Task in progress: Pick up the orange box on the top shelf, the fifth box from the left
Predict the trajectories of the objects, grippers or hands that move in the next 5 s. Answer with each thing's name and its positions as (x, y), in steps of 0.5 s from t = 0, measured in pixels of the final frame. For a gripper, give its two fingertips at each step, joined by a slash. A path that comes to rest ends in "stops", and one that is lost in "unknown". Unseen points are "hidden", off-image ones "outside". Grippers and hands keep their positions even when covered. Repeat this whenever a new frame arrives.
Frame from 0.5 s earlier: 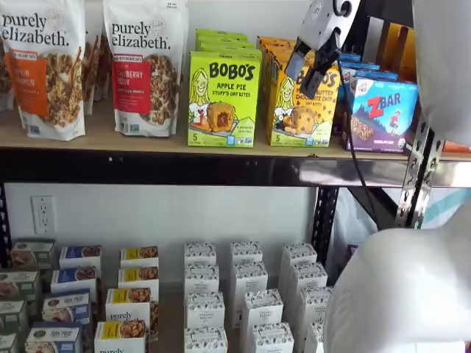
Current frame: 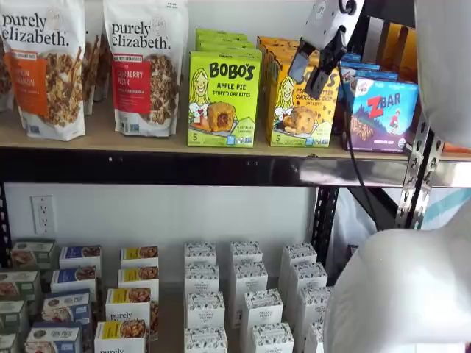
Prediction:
robot gripper: (311, 96)/(295, 78) (312, 84)/(298, 63) (313, 73)/(302, 49) (313, 68)/(305, 40) (315, 71)/(308, 42) (320, 78)/(312, 51) (319, 87)/(309, 59) (319, 90)/(310, 63) (322, 94)/(311, 65) (320, 97)/(310, 69) (318, 98)/(310, 73)

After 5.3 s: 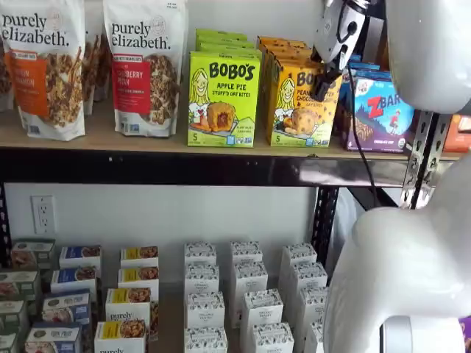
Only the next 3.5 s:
orange Bobo's peanut butter chocolate chip box: (304, 103) (304, 103) (304, 103) (303, 103) (306, 102) (314, 102) (326, 103) (337, 109)
robot gripper: (316, 98)/(309, 76) (316, 99)/(309, 78) (316, 99)/(309, 79) (314, 98)/(308, 79) (318, 95)/(311, 77) (328, 94)/(320, 75) (342, 91)/(333, 73) (354, 98)/(344, 79)

